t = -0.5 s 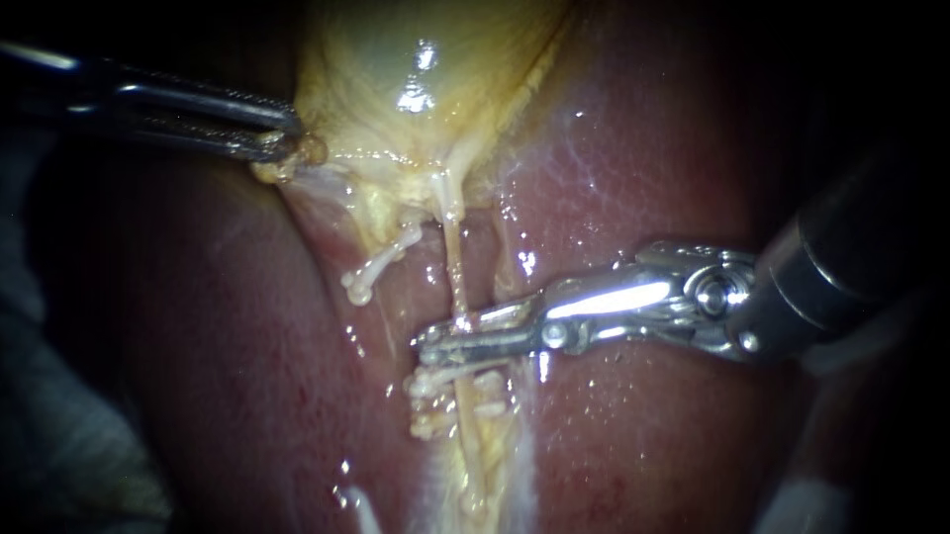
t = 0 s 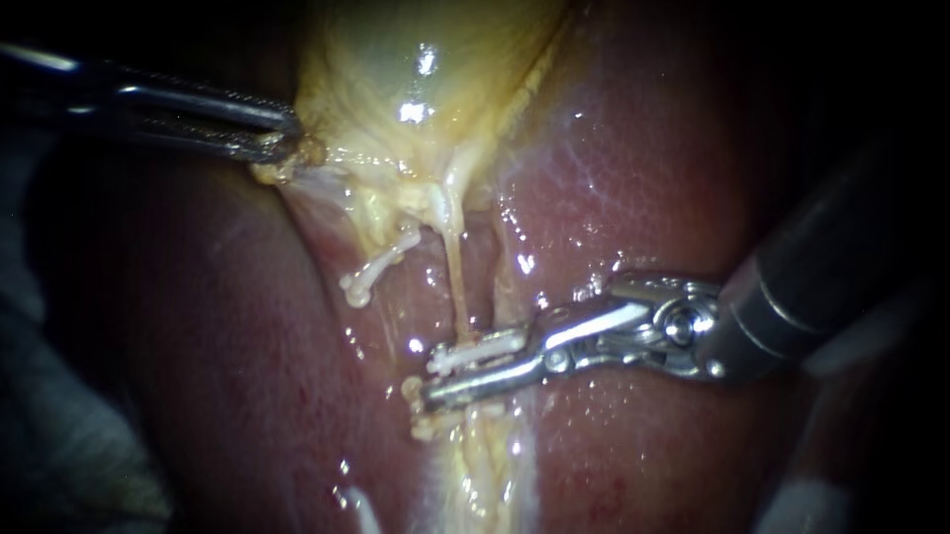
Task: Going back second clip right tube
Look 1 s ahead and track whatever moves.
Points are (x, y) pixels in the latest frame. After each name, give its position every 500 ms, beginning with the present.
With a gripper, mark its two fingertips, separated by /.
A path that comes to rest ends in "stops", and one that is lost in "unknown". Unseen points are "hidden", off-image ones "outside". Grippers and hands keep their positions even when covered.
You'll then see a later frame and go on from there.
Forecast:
white surgical clip: (477, 352) (493, 340) (482, 347)
right gripper: (436, 353)/(425, 396) (453, 326)/(445, 380) (511, 291)/(510, 370)

